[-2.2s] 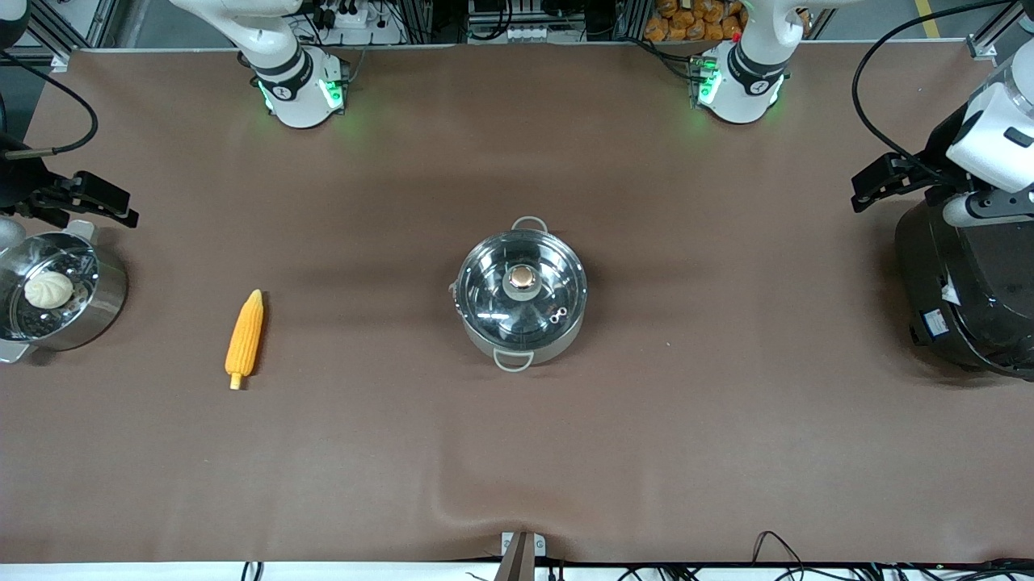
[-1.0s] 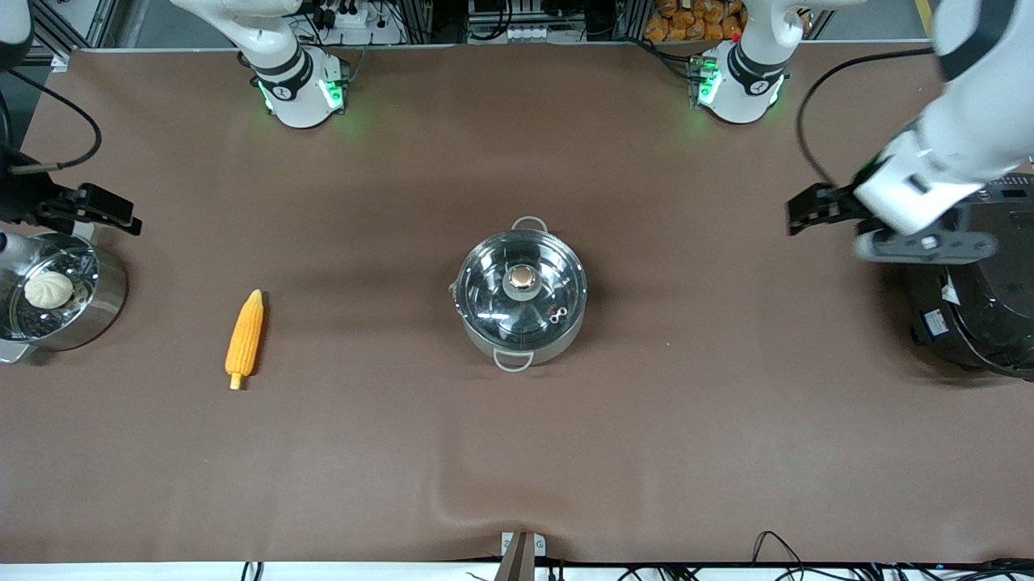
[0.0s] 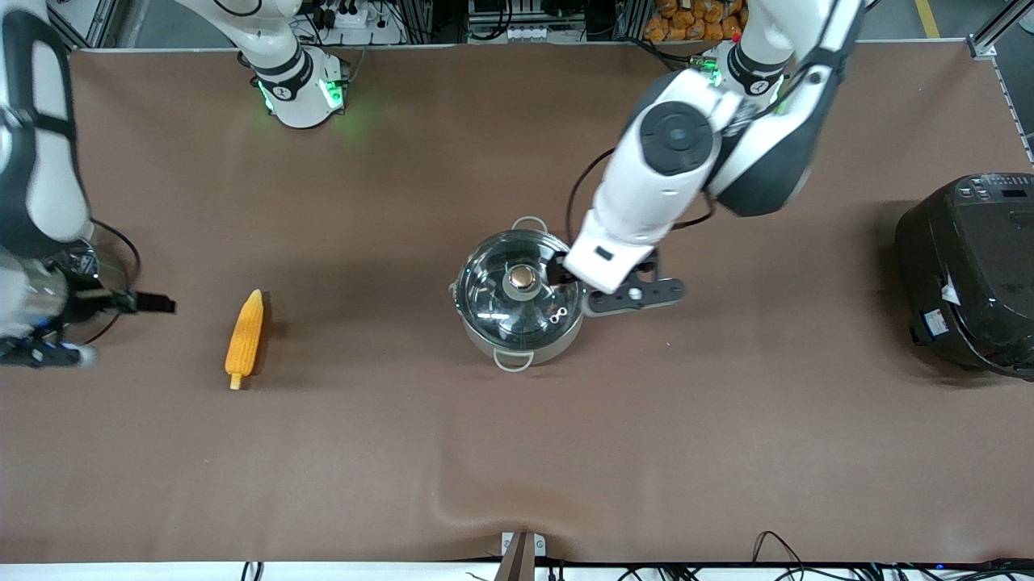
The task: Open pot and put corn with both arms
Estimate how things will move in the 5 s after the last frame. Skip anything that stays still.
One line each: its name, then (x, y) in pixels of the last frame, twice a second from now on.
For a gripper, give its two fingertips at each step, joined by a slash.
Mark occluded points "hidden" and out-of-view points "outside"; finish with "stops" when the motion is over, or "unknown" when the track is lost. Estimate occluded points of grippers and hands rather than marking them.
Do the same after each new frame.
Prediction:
glass pot lid with knob: (520, 287) (520, 287) (520, 287) (520, 287) (520, 287) (520, 287) (520, 287) (541, 281) (562, 274) (602, 276) (678, 294)
robot's left gripper: (560, 288)/(614, 279) (517, 291)/(568, 282) (497, 291)/(545, 283) (500, 289)/(538, 283) (505, 285)/(540, 279) (507, 286)/(538, 280) (508, 285)/(534, 280) (508, 285)/(534, 281) (526, 266)/(552, 261) (596, 269)/(626, 264) (706, 289)/(737, 287)
robot's right gripper: (126, 309)/(174, 310) (183, 340)/(226, 340) (197, 344)/(238, 344) (214, 354)/(255, 353) (220, 349)/(260, 347) (222, 348)/(262, 346) (222, 347)/(261, 346) (221, 348)/(261, 347) (221, 348)/(260, 347) (227, 348)/(255, 347) (234, 347)/(254, 346)

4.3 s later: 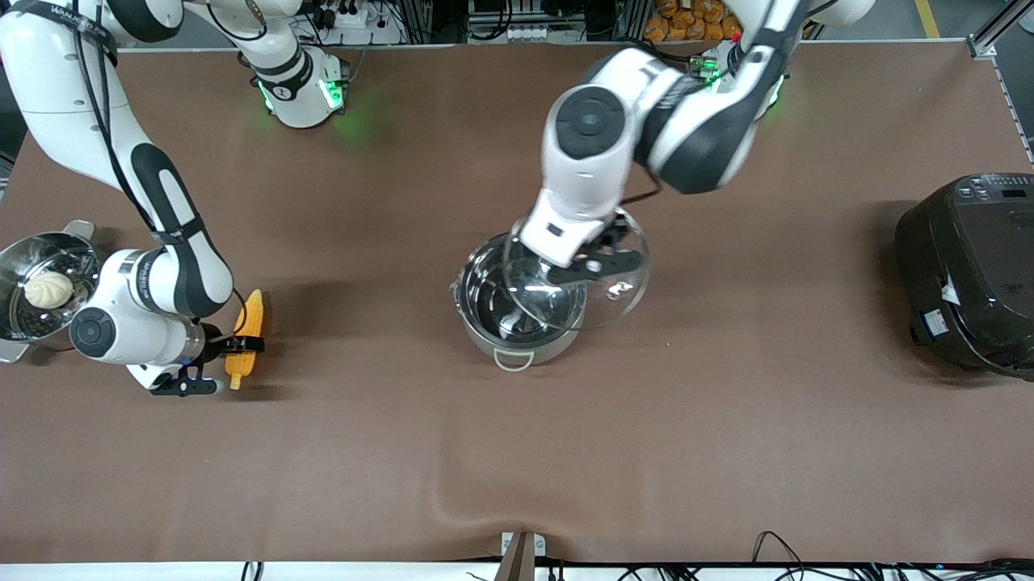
yellow corn cob: (244, 337) (256, 330) (269, 322) (352, 303) (457, 286) (505, 285) (512, 289) (516, 294) stops
glass pot lid with knob: (577, 270) (653, 288) (728, 307) (755, 315) stops
robot's left gripper: (563, 259)/(592, 254) (677, 285)/(707, 283) (743, 305)/(771, 305) (753, 309)/(778, 311) (751, 312)/(775, 313) (749, 312)/(774, 313) (773, 316)/(820, 317) (847, 301)/(907, 299) (886, 246)/(954, 243) (899, 221)/(970, 219) (879, 203)/(948, 203)
robot's right gripper: (221, 348)/(259, 347) (233, 348)/(252, 347) (249, 339)/(267, 338) (329, 315)/(348, 316) (461, 297)/(480, 302) (502, 288)/(521, 290) (502, 311)/(520, 314) (500, 310)/(527, 314) (482, 299)/(528, 307) (342, 327)/(392, 332) (191, 313)/(243, 311)

